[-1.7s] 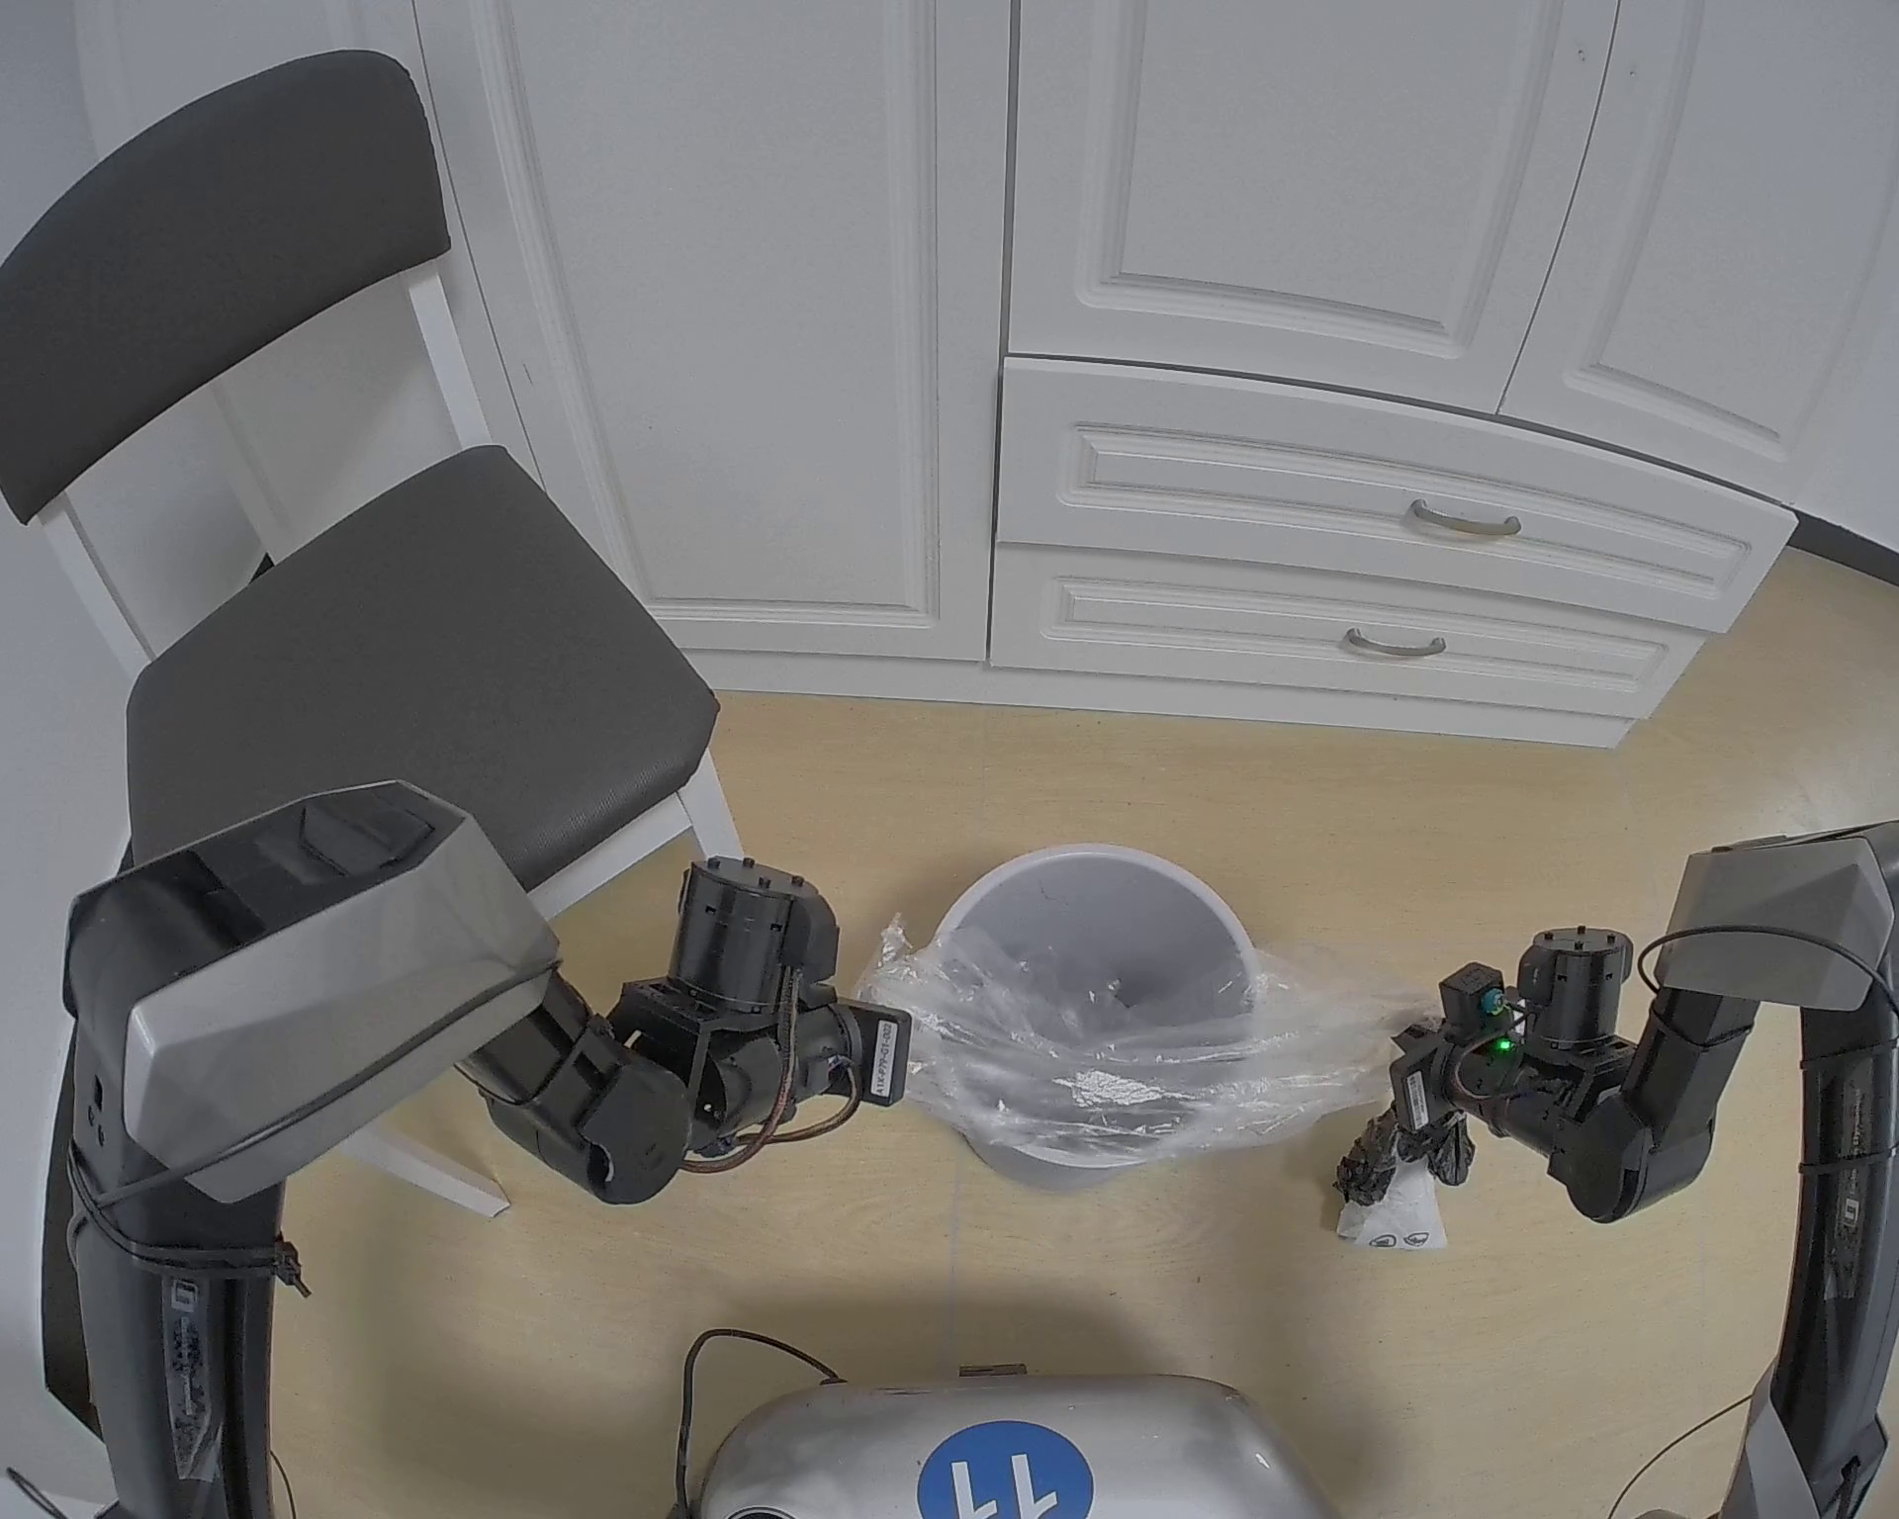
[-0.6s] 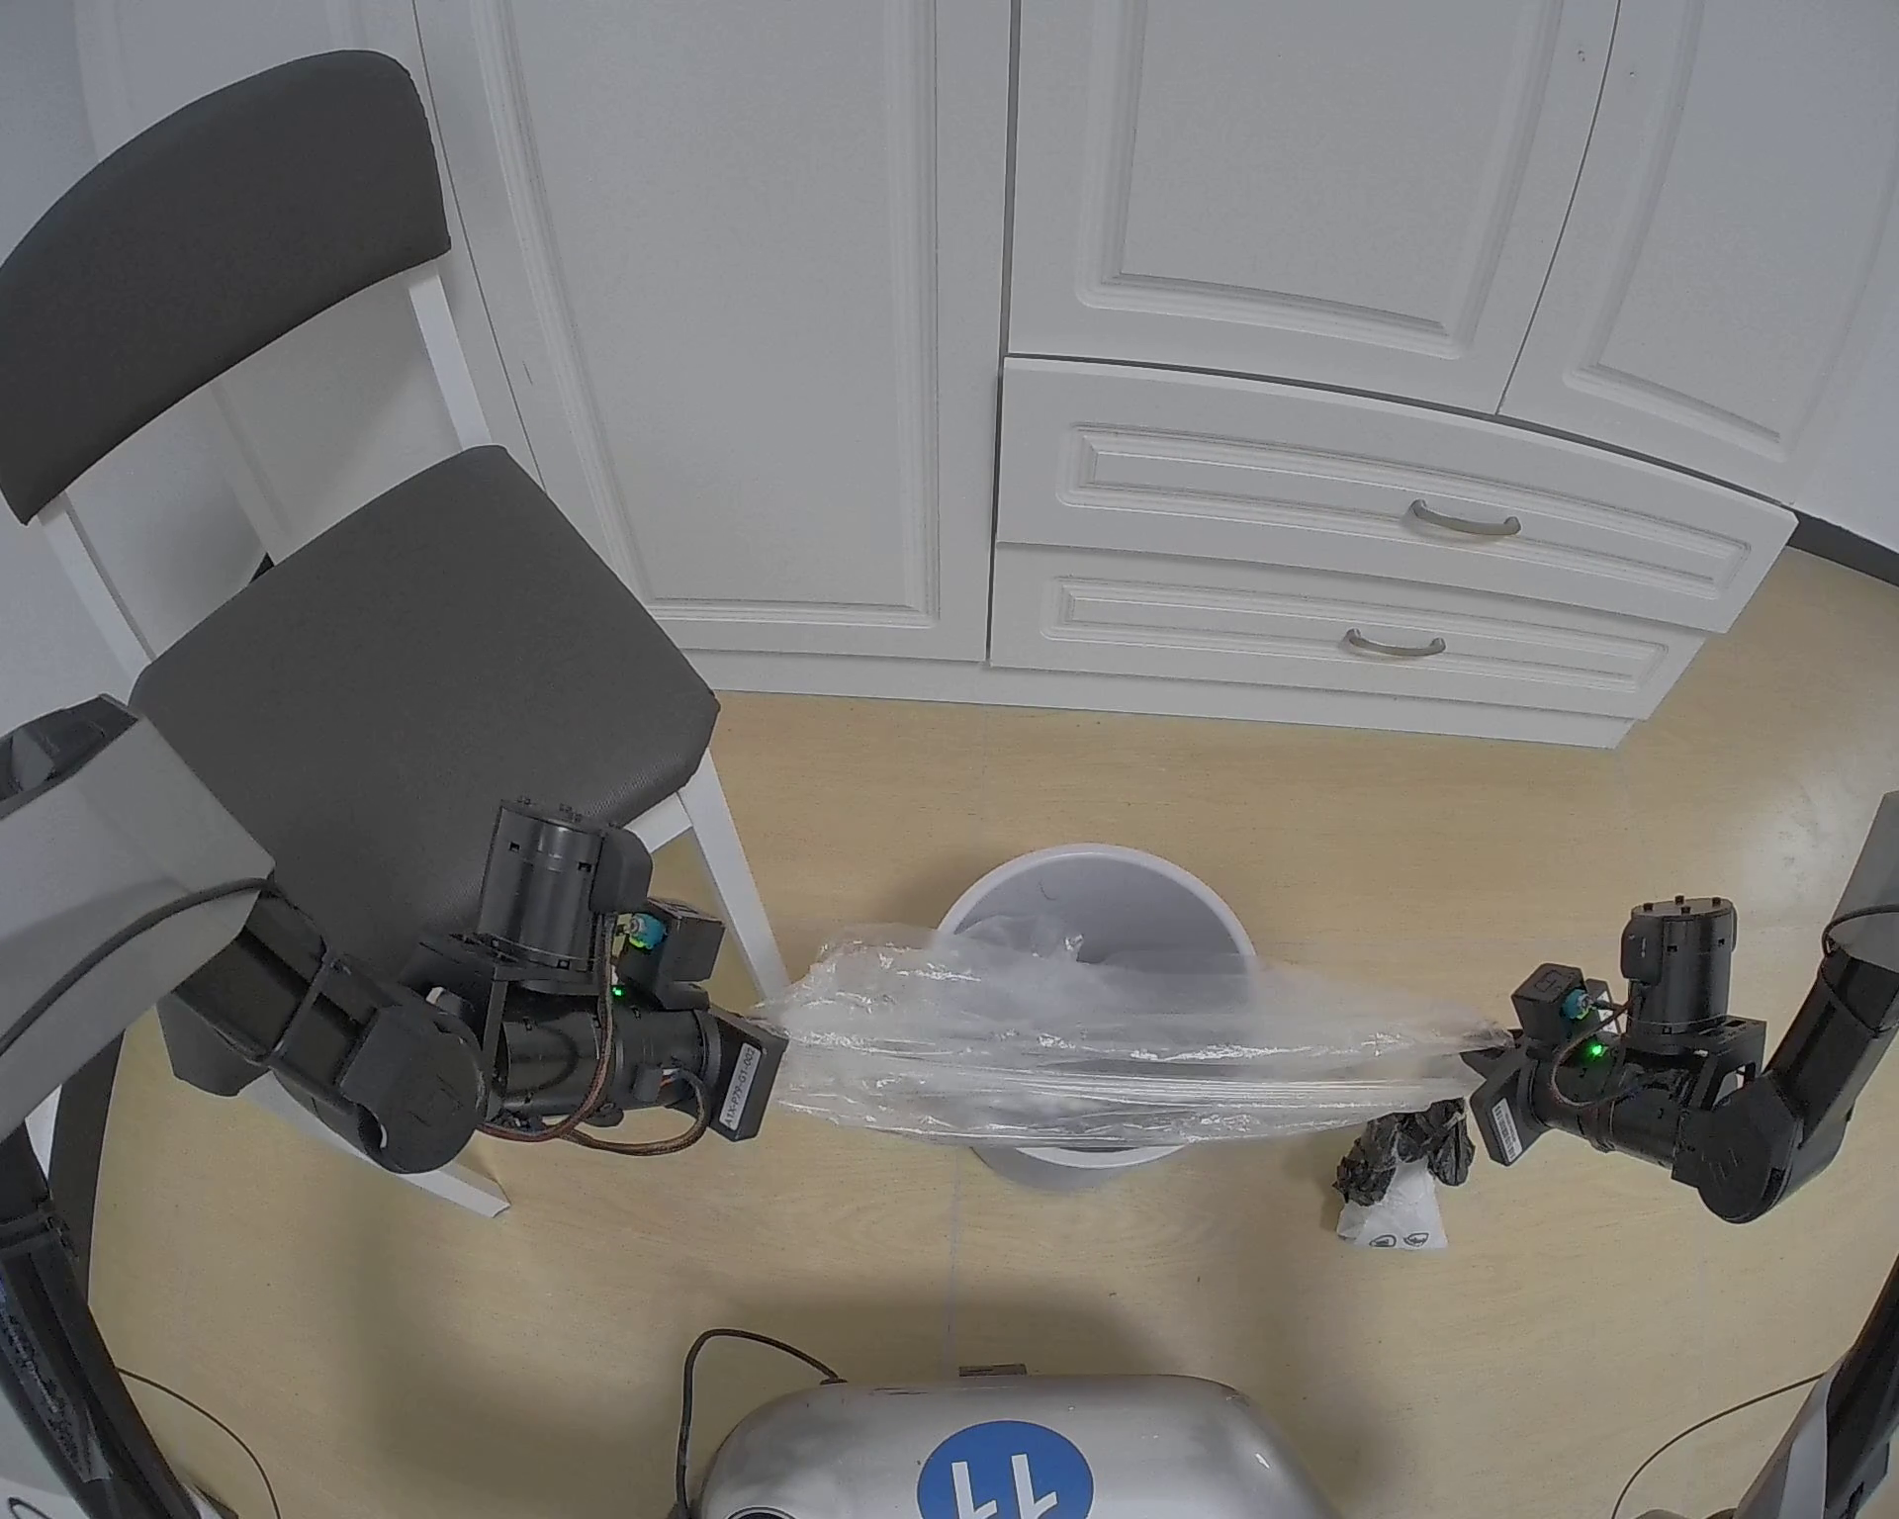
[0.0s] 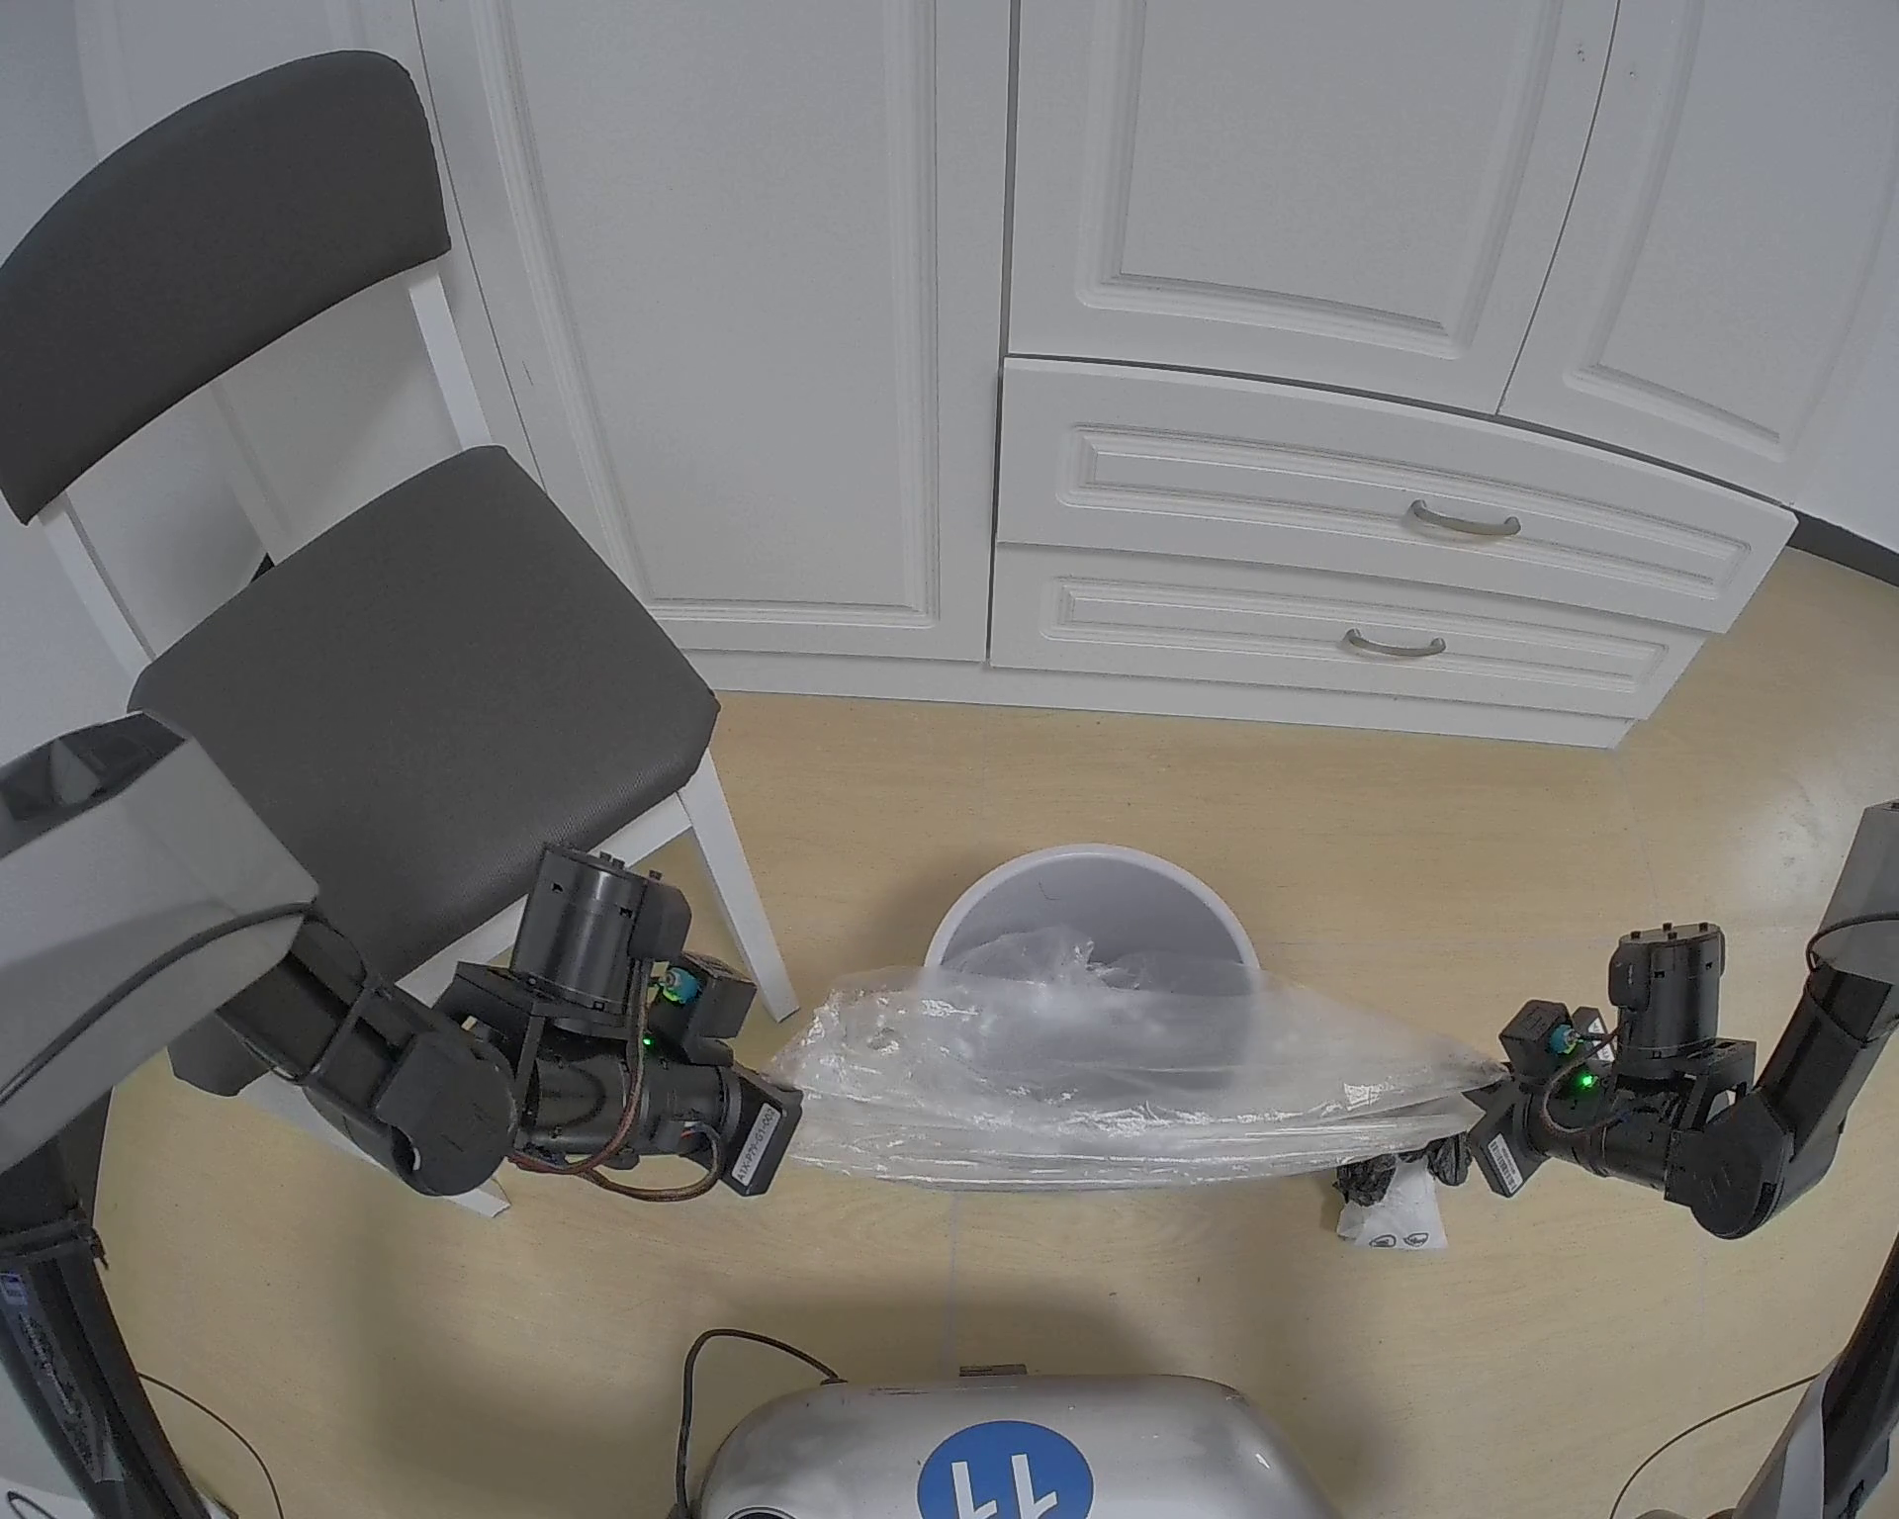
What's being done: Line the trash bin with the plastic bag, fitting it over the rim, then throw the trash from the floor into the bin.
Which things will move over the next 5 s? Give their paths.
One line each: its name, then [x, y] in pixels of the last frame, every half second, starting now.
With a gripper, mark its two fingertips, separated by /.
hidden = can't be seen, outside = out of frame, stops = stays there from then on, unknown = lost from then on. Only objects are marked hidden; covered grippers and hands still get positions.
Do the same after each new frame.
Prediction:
robot's left gripper: [787, 1091]/[794, 1096] [840, 1053]/[848, 1055] [833, 1038]/[840, 1041] [756, 1100]/[762, 1105] [779, 1136]/[785, 1142] [833, 1082]/[840, 1086] [858, 1062]/[865, 1065] [844, 1053]/[851, 1056] stops
robot's right gripper: [1470, 1081]/[1475, 1076] [1436, 1064]/[1442, 1060] [1463, 1038]/[1469, 1034] [1509, 1088]/[1514, 1082] [1497, 1101]/[1502, 1095] [1455, 1045]/[1461, 1040] [1455, 1034]/[1461, 1029] [1456, 1021]/[1461, 1018] [1452, 1031]/[1457, 1027] [1388, 1060]/[1482, 981] [1376, 1007]/[1471, 922]

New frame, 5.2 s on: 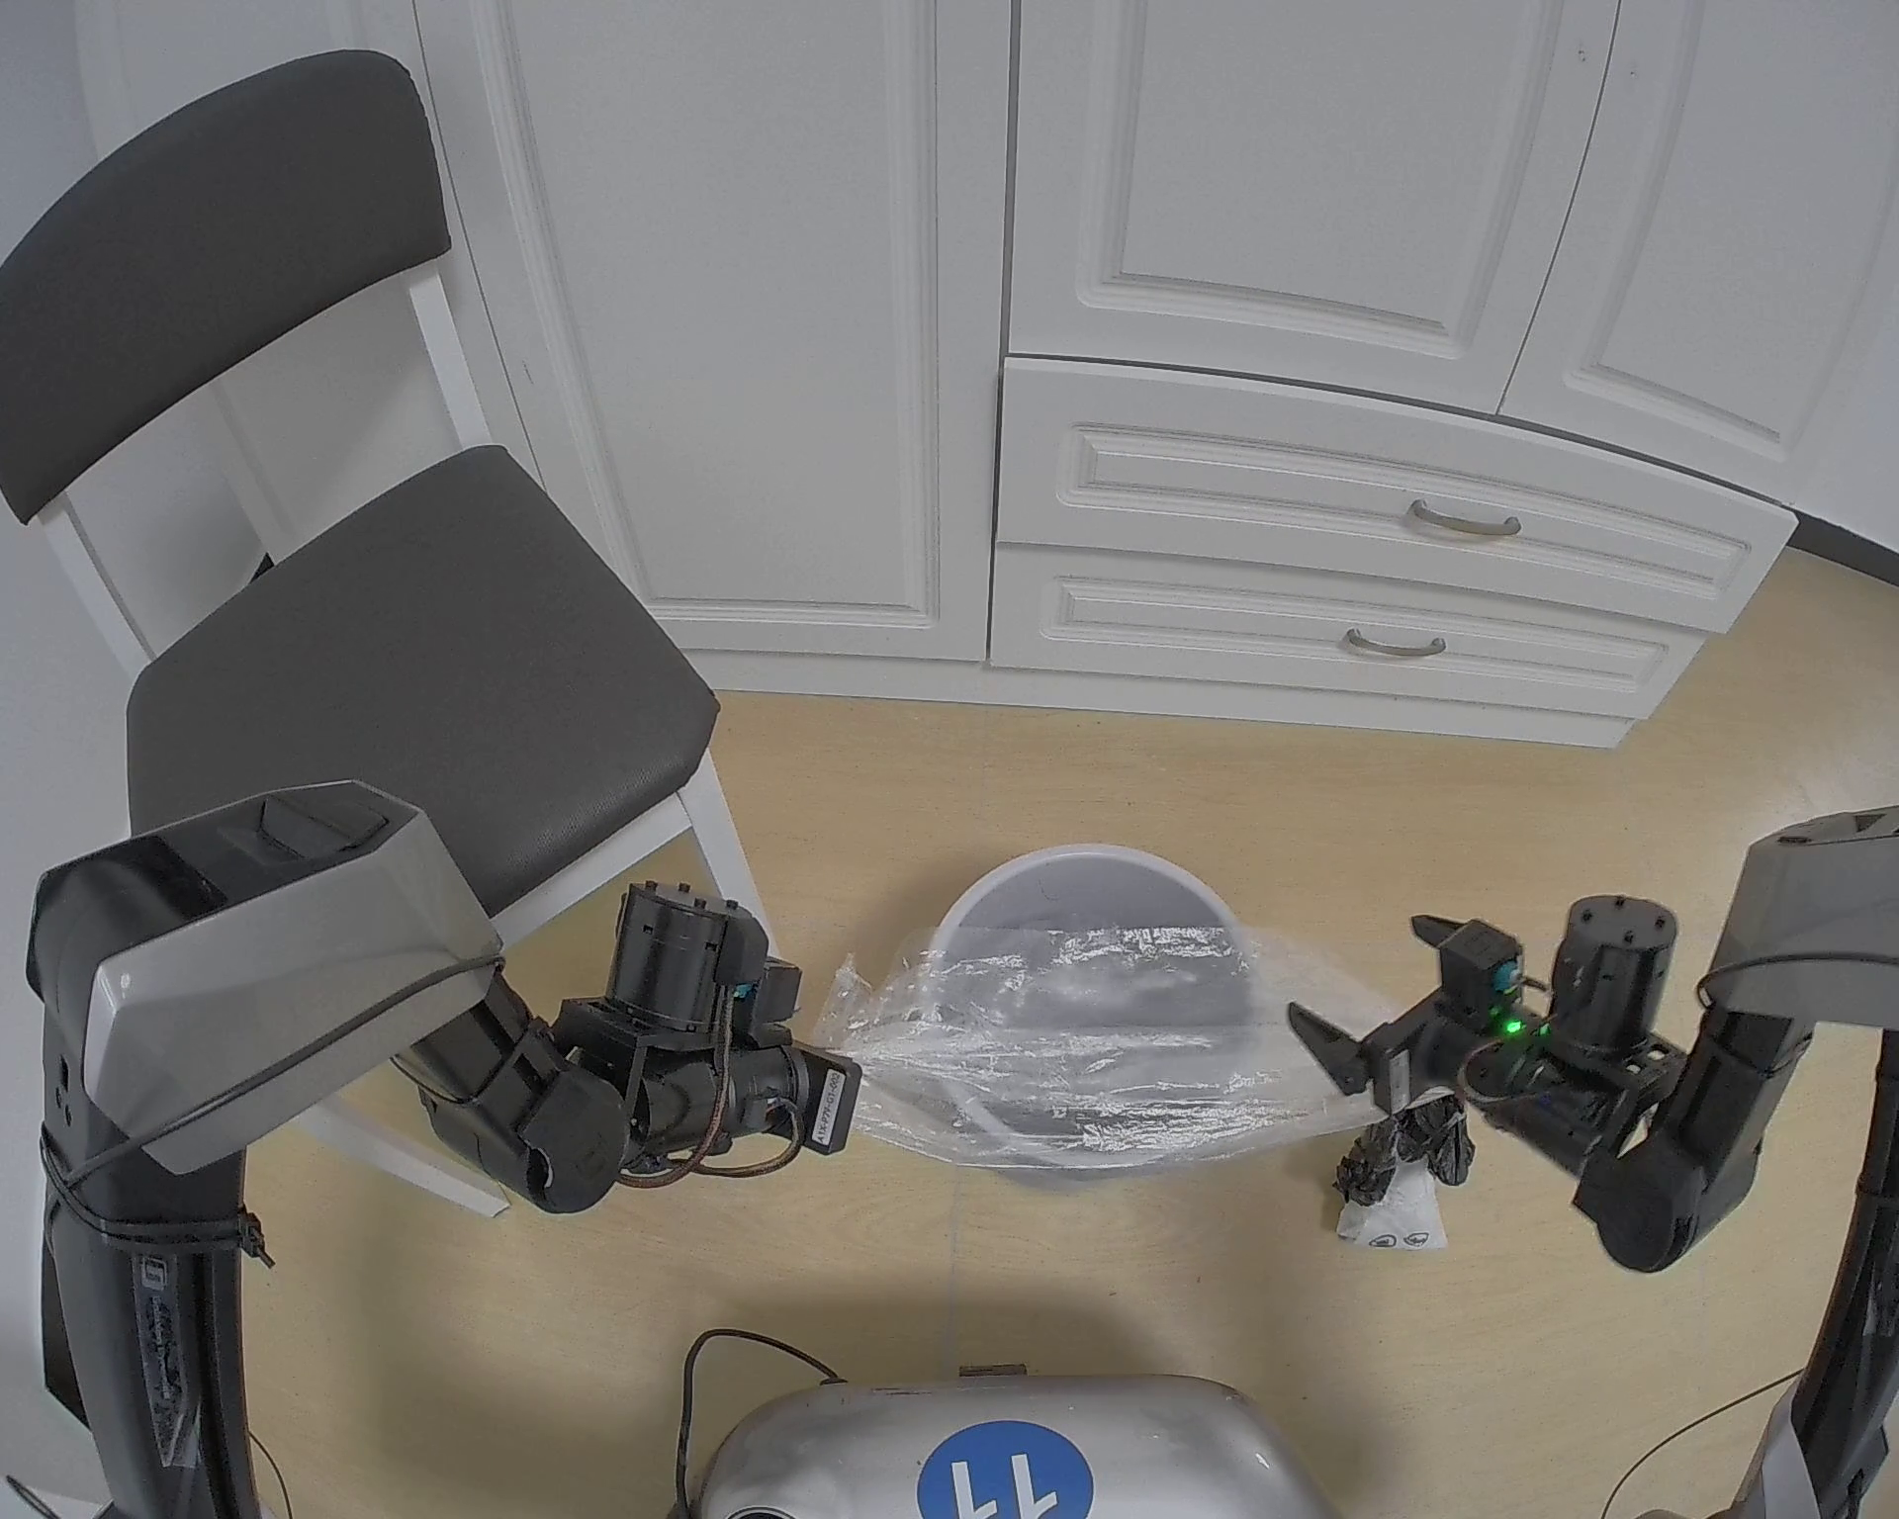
clear plastic bag: [1098, 1047] [1098, 1049] [1098, 1050] [1082, 1052] [1062, 1048] [1061, 1042] [1057, 1046] [1060, 1057] [1062, 1068] [1072, 1024] [1082, 979]
robot's left gripper: [839, 1059]/[846, 1061] [841, 1071]/[848, 1074] [834, 1063]/[841, 1066] [833, 1061]/[840, 1064] [829, 1060]/[836, 1063] [830, 1054]/[837, 1057] [830, 1057]/[837, 1060] [778, 1050]/[886, 1100] [761, 1066]/[881, 1145] [768, 1048]/[885, 1149] [799, 1026]/[920, 1142]
robot's right gripper: [1301, 1008]/[1417, 926] [1048, 1080]/[1169, 967] [977, 1112]/[1084, 993] [1038, 1061]/[1145, 955] [1134, 981]/[1248, 885] [1149, 937]/[1269, 843] [1124, 974]/[1242, 873] [1127, 1003]/[1241, 902] [1162, 967]/[1198, 936] [1160, 871]/[1167, 868] [1083, 797]/[1091, 796]

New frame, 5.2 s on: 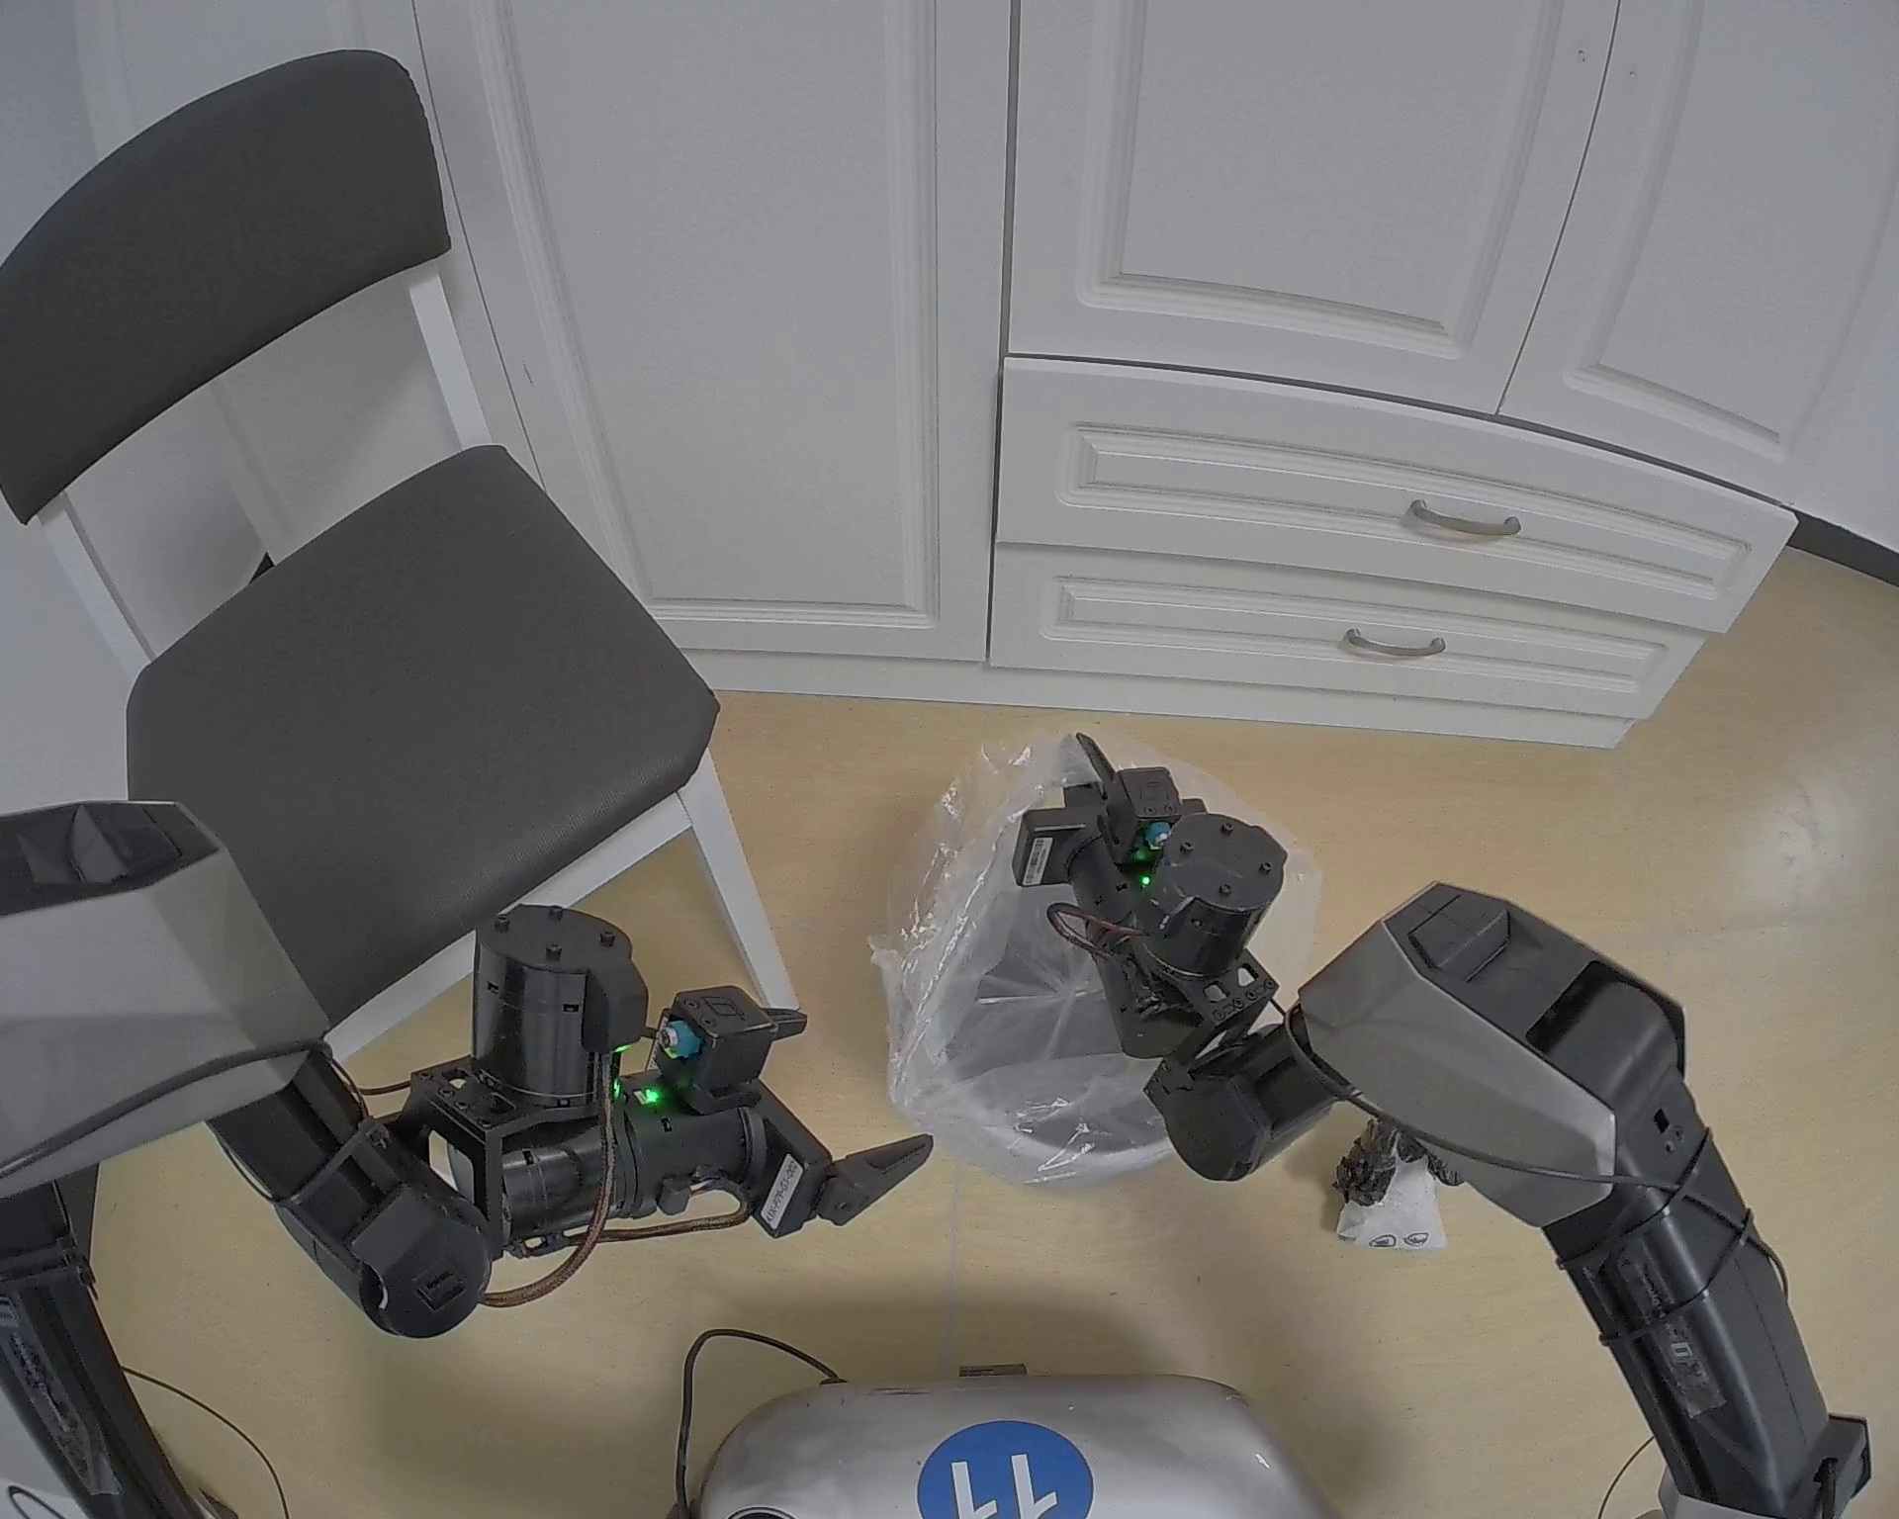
clear plastic bag: [1086, 961] [1084, 970] [1081, 979] [1082, 986] [1084, 986] [1074, 979] [1073, 981] [1071, 982] [1067, 994] [1062, 1009] [1062, 1031]
robot's left gripper: [802, 1024]/[924, 1140] [818, 1021]/[941, 1140] [817, 1011]/[951, 1121] [819, 947]/[979, 1016] [771, 911]/[926, 966] [705, 869]/[853, 910] [732, 873]/[877, 907] [721, 863]/[861, 886] [710, 884]/[844, 905] [730, 915]/[862, 936] [735, 970]/[865, 1002]
robot's right gripper: [1071, 745]/[1078, 745] [1015, 750]/[1058, 752] [959, 845]/[1102, 821] [1151, 834]/[1288, 805] [1204, 824]/[1335, 802] [1195, 840]/[1318, 827] [1197, 819]/[1314, 819] [1211, 804]/[1320, 819] [1210, 819]/[1317, 837] [1205, 837]/[1309, 857] [1214, 857]/[1319, 877]

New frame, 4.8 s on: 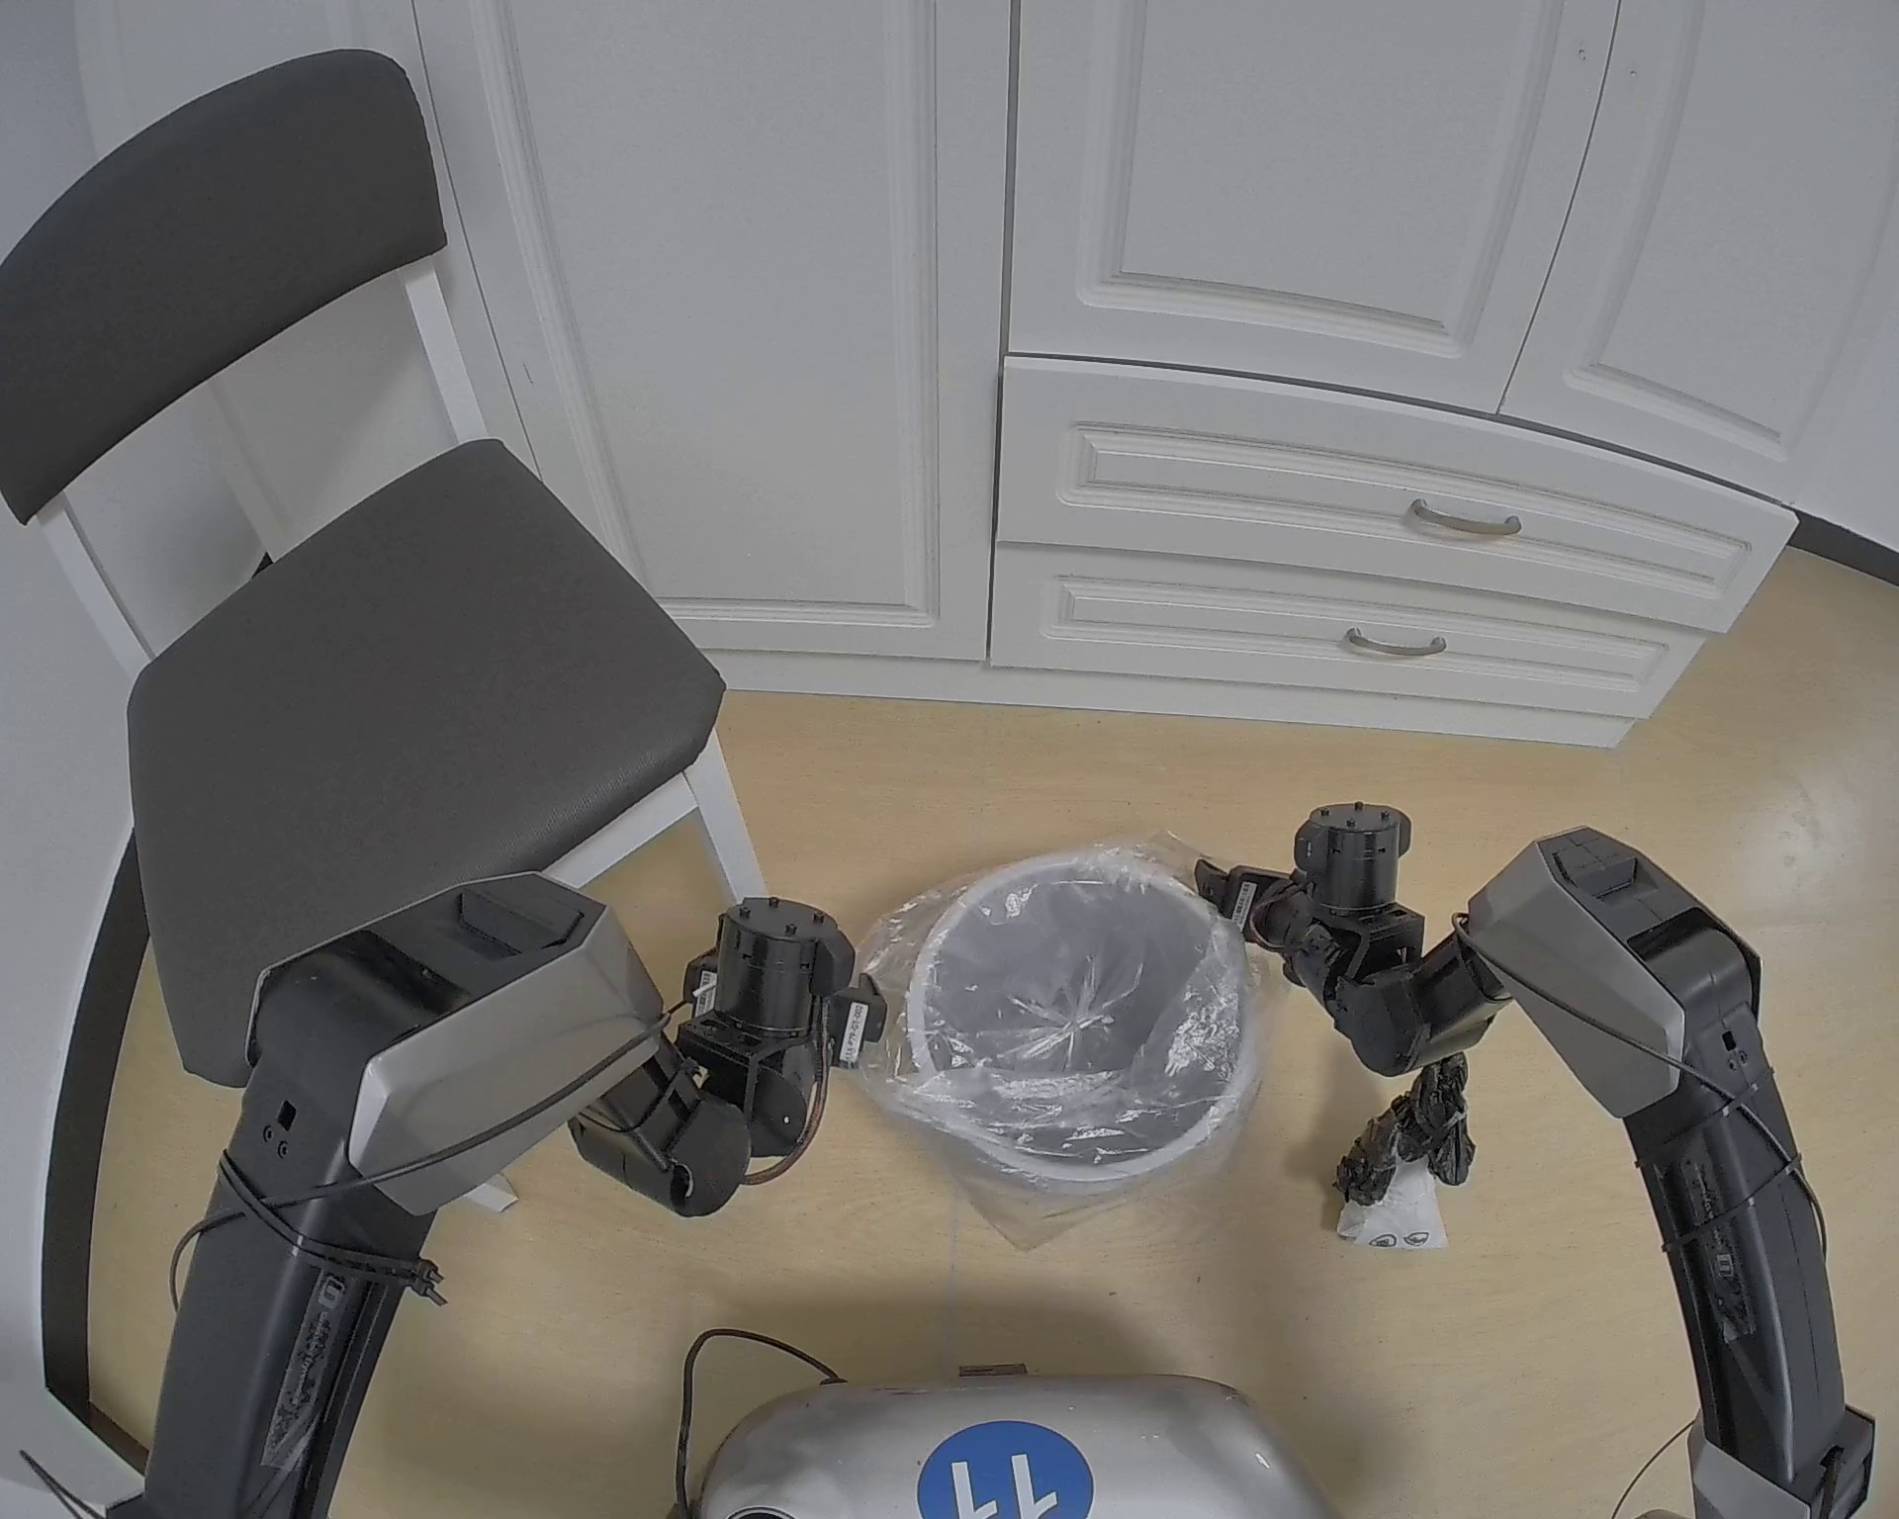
clear plastic bag: [1059, 1032] [1065, 1029] [1071, 1029] [1054, 1024] [1048, 984] [1044, 934] stops
round gray trash bin: [1080, 1018] [1083, 1018] [1083, 1018] [1063, 1013] [1055, 979] [1050, 938] stops
robot's left gripper: [732, 952]/[862, 979] [732, 973]/[865, 1018] [718, 977]/[851, 1038] [721, 971]/[855, 1033] [720, 952]/[856, 1012] [733, 934]/[873, 993] [765, 932]/[912, 983] [745, 890]/[897, 931] [718, 897]/[871, 936] [706, 877]/[861, 912] [684, 861]/[838, 893]
robot's right gripper: [1206, 865]/[1311, 883] [1233, 837]/[1343, 854] [1321, 969]/[1433, 920] [1233, 1072]/[1341, 1014] [1209, 923]/[1324, 917] [1198, 817]/[1304, 847] [1240, 779]/[1347, 811] [1108, 893]/[1243, 881] [1102, 973]/[1233, 934] [1159, 948]/[1288, 909] [1232, 920]/[1360, 875]

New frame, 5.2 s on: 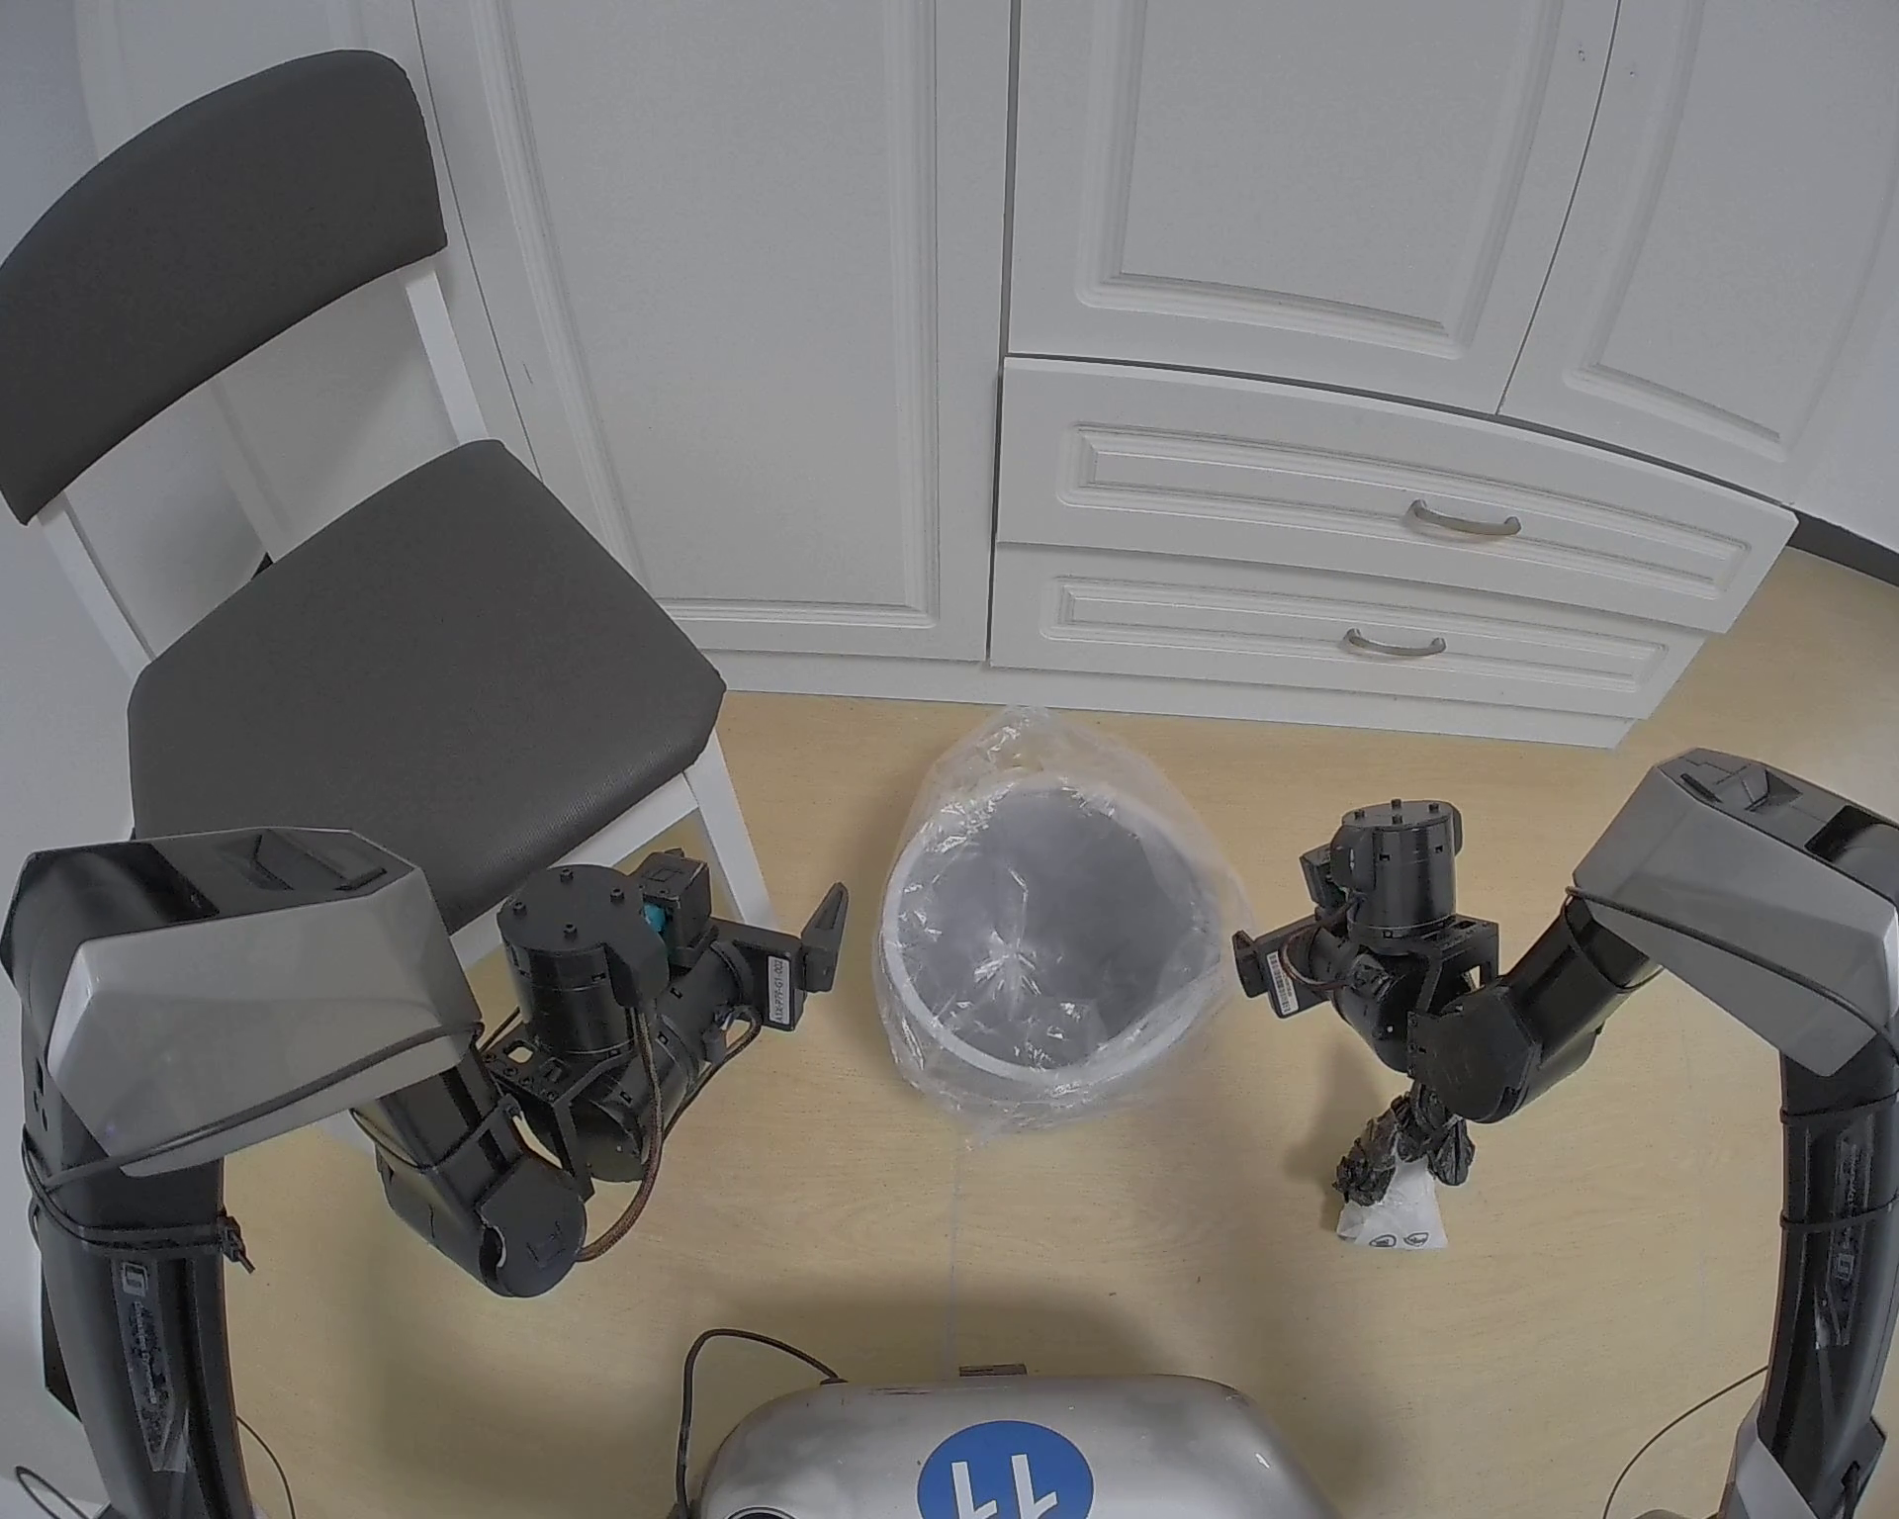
robot's left gripper: [681, 859]/[836, 891] [678, 855]/[833, 885] [670, 854]/[824, 883] [666, 854]/[819, 882] [660, 851]/[814, 879] [615, 859]/[766, 879] [615, 868]/[767, 889] [590, 881]/[753, 916] [560, 863]/[725, 895] [526, 878]/[684, 906] [515, 887]/[672, 913]
robot's right gripper: [1248, 936]/[1372, 884] [1249, 952]/[1366, 904] [1252, 956]/[1365, 916] [1236, 880]/[1357, 856] [1224, 876]/[1339, 870] [1229, 877]/[1337, 885] [1206, 846]/[1328, 851] [1117, 937]/[1252, 921] [1094, 1001]/[1226, 980] [1119, 1022]/[1254, 980] [1094, 1051]/[1229, 999]

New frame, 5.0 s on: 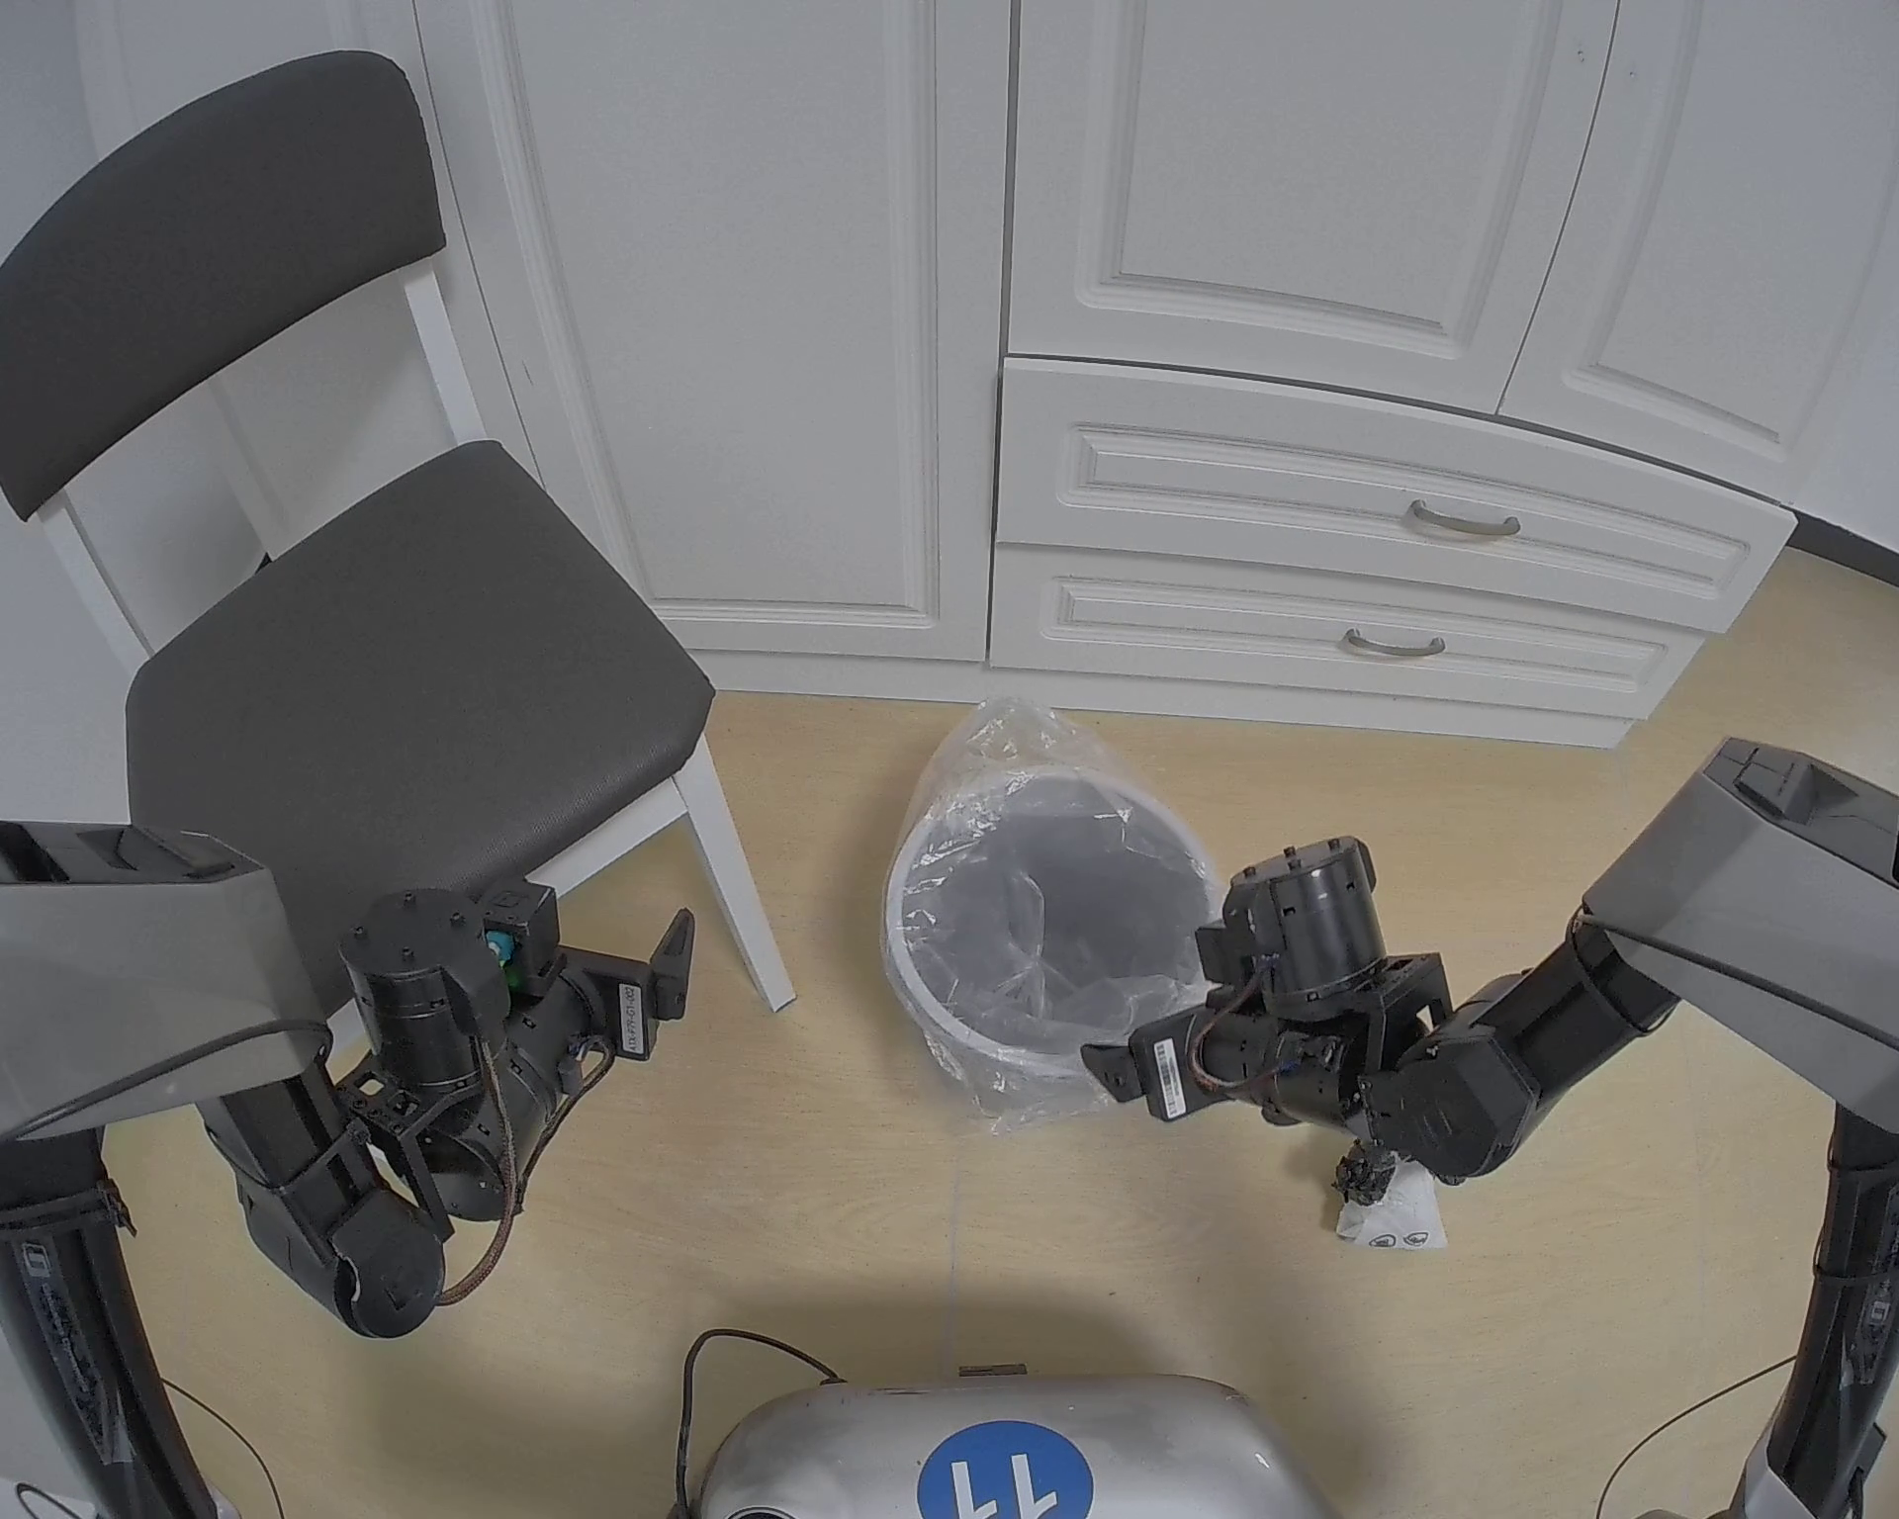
robot's left gripper: [515, 887]/[672, 913] [513, 886]/[669, 912] [515, 888]/[670, 911] [511, 896]/[666, 918] [506, 899]/[662, 920] [498, 897]/[653, 914] [498, 895]/[653, 910] [496, 898]/[651, 912] [475, 928]/[631, 936] stops
robot's right gripper: [1094, 1051]/[1229, 999] [1134, 946]/[1266, 920] [1150, 998]/[1277, 974] [1111, 1069]/[1245, 1025] [1114, 1099]/[1246, 1046] [1119, 1075]/[1243, 1038] [1193, 1022]/[1310, 997] [1267, 946]/[1378, 936] [1287, 923]/[1396, 925] [1237, 902]/[1332, 933] [1190, 963]/[1284, 987]

